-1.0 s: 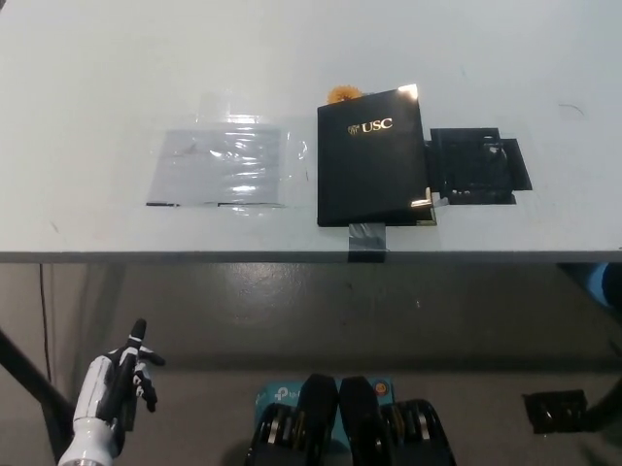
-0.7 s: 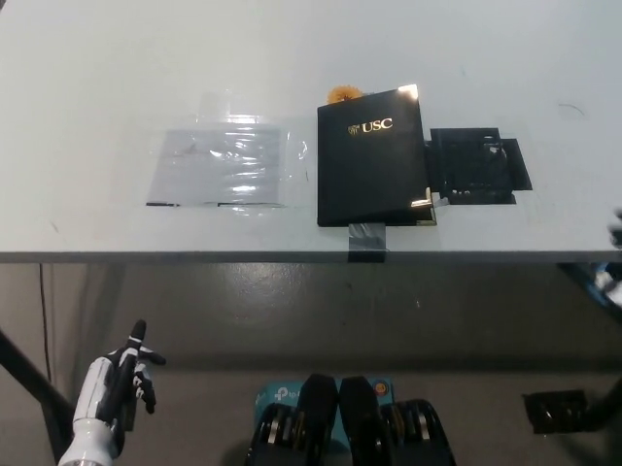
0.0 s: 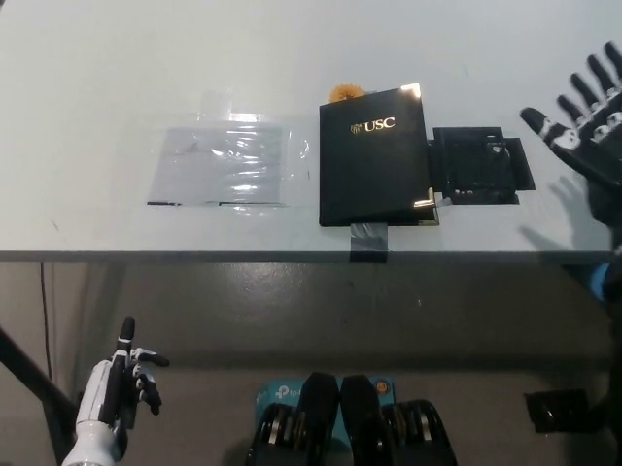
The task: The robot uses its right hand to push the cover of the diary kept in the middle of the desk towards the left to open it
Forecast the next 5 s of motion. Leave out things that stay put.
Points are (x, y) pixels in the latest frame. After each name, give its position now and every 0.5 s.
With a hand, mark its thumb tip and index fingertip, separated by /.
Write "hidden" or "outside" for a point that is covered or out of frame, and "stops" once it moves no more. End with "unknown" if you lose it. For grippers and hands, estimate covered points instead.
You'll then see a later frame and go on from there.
black USC diary: (373, 159) (373, 159) (373, 159) (368, 158) (367, 154) (363, 152) (367, 151) (324, 156) (321, 159) (318, 161) (323, 159)
left hand: (129, 319)/(167, 364) (125, 319)/(166, 366) (130, 319)/(176, 363) (138, 320)/(183, 368) (146, 319)/(191, 367) (155, 306)/(196, 355) (164, 305)/(203, 357) (168, 298)/(199, 358) (176, 296)/(207, 356) (174, 293)/(208, 350) (163, 305)/(197, 363)
right hand: (524, 114)/(609, 45) (548, 141)/(510, 132) (473, 203)/(455, 191) (444, 203)/(429, 194) (380, 147)/(400, 177) (354, 149)/(383, 166) (267, 188)/(336, 158) (249, 232)/(301, 159) (287, 252)/(299, 160) (293, 243)/(291, 150) (343, 213)/(354, 103)

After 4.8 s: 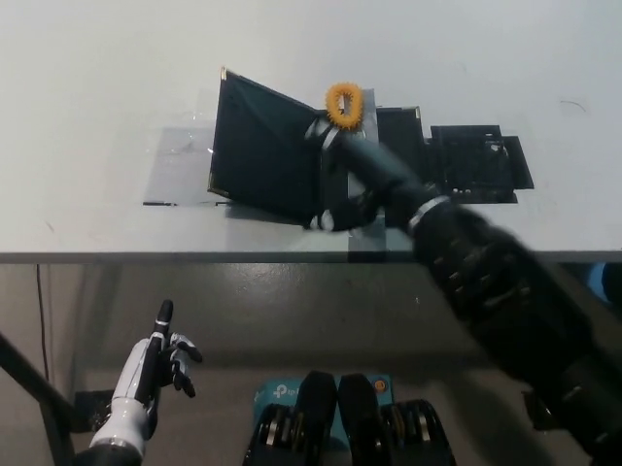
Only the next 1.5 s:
left hand: (168, 302)/(200, 360) (155, 311)/(191, 367) (139, 317)/(178, 369) (130, 318)/(173, 367)
right hand: (304, 225)/(314, 119) (402, 194)/(414, 77) outside outside

